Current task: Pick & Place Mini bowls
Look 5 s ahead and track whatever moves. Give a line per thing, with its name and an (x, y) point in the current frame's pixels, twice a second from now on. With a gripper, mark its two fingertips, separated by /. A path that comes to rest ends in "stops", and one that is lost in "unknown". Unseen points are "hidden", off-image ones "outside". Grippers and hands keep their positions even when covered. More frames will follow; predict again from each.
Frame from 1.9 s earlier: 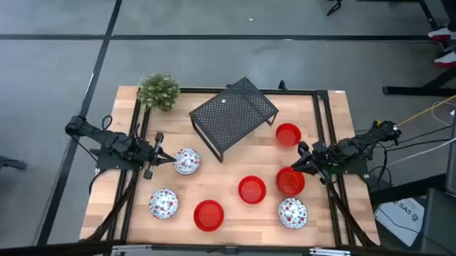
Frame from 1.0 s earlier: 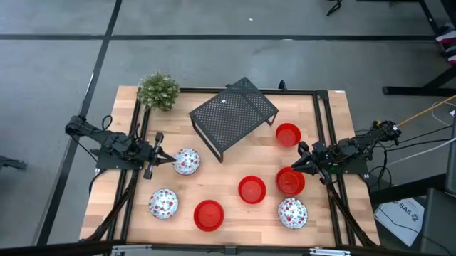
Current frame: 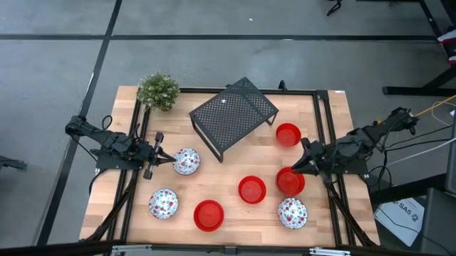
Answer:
red mini bowl: (252, 190) (252, 190) (252, 190) (252, 190) (252, 190) (252, 190) (252, 193) (250, 196) (232, 180) (215, 165) (220, 136)
robot's right gripper: (289, 174)/(288, 171) (268, 182)/(267, 178) (258, 189)/(257, 186) (263, 196)/(262, 193) (257, 209)/(255, 202) (253, 209)/(252, 201) (253, 205)/(253, 205) (252, 216)/(251, 215) (234, 221)/(234, 221) (216, 184)/(216, 183) (209, 149)/(209, 148)

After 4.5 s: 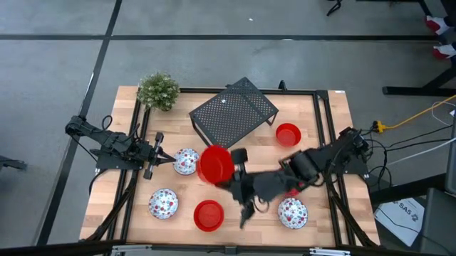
red mini bowl: (215, 165) (220, 136) (225, 107) (233, 81) (245, 80) (248, 90) (249, 95) stops
robot's right gripper: (216, 184)/(216, 183) (209, 149)/(209, 148) (214, 120)/(214, 120) (225, 94)/(225, 93) (239, 90)/(240, 89) (243, 101)/(243, 100) (243, 104)/(243, 103) (242, 105)/(245, 101) (232, 99)/(235, 94) (220, 131)/(223, 125) (226, 181)/(228, 176)

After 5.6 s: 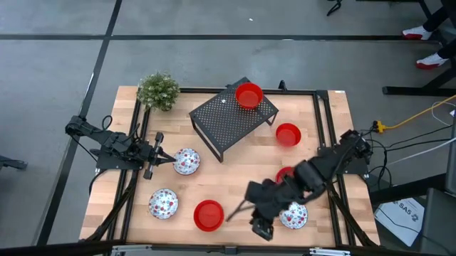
white floral mini bowl: (293, 213) hidden (293, 213) (293, 213) (293, 213) (292, 213) (289, 214) (280, 216) (262, 214) (246, 204) (235, 192)
robot's right gripper: (251, 223)/(252, 216) (269, 241)/(271, 233) (277, 238)/(281, 231) (278, 231)/(281, 225) (277, 225)/(281, 219) (282, 222)/(285, 217) (282, 221)/(282, 221) (273, 229)/(273, 228) (256, 226)/(257, 226) (240, 218)/(241, 218) (234, 208)/(234, 208)

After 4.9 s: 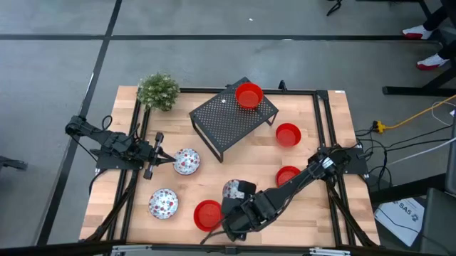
white floral mini bowl: (237, 194) (231, 186) (229, 169) (224, 148) (225, 129) (224, 119) (223, 121) hidden hidden (219, 122) (219, 122)
robot's right gripper: (234, 210)/(234, 209) (230, 200)/(231, 200) (229, 183)/(229, 182) (227, 163)/(227, 163) (230, 141)/(230, 141) (226, 126)/(225, 125) (227, 129)/(227, 128) (225, 130)/(225, 128) (225, 130)/(223, 123) (214, 131)/(213, 124) (209, 151)/(209, 144)

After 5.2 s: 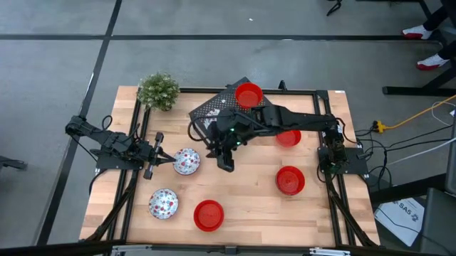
robot's right gripper: (207, 157)/(208, 149) (196, 186)/(197, 180) (228, 218)/(233, 213) (263, 219)/(269, 214) (270, 208)/(275, 205) (285, 190)/(290, 187) (277, 187)/(282, 185) (278, 186)/(282, 183) (279, 185)/(281, 184) (281, 186)/(281, 186) (285, 181)/(285, 181)

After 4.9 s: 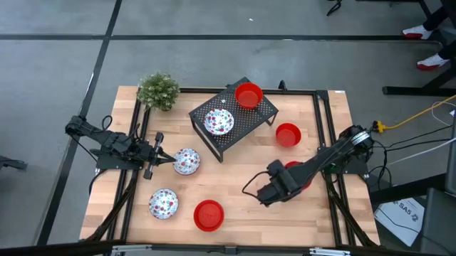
red mini bowl: (296, 176) (286, 165) (276, 146) (270, 117) (263, 92) (254, 85) (248, 90) stops
robot's right gripper: (284, 182)/(285, 182) (274, 173)/(274, 173) (262, 155)/(262, 155) (256, 125)/(256, 125) (255, 102)/(256, 102) (250, 96)/(250, 96) (246, 101)/(246, 100) (249, 100)/(250, 100) stops

